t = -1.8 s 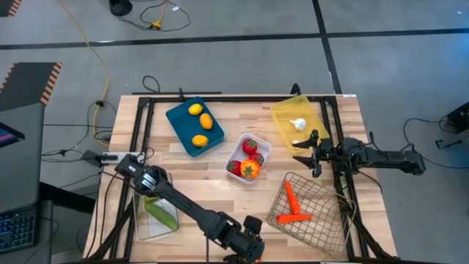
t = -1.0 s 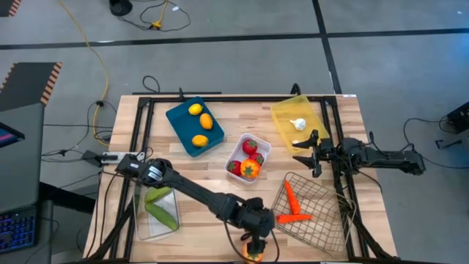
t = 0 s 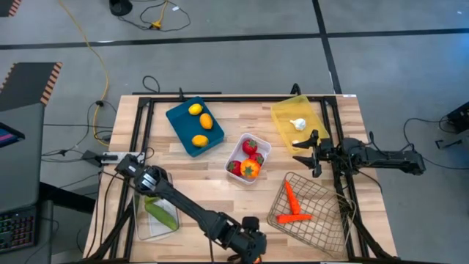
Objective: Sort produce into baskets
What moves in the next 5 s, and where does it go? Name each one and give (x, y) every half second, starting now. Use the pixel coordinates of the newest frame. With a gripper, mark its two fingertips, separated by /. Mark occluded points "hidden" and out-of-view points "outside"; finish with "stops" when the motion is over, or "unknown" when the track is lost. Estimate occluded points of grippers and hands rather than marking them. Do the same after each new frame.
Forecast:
orange-yellow tomato: (252, 254) (252, 254) (252, 254) (254, 255) (254, 254) hidden hidden hidden (255, 152) (253, 146) (256, 148)
robot's left gripper: (262, 241)/outside (257, 239)/(256, 263) (254, 237)/(255, 261) (254, 242)/outside (257, 242)/outside (257, 241)/(258, 262) (258, 228)/(260, 247) (255, 180)/(257, 198) (257, 140)/(259, 154) stops

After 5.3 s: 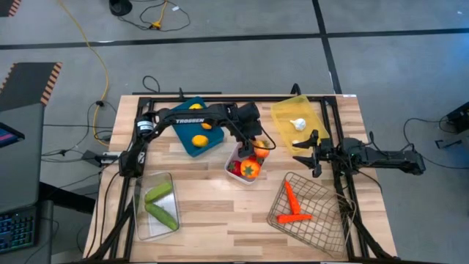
robot's left gripper: (255, 140)/(256, 155) (251, 132)/(249, 149) (217, 120)/(217, 138) (189, 129)/(191, 144) (179, 135)/(180, 141) (183, 142)/(183, 142) stops

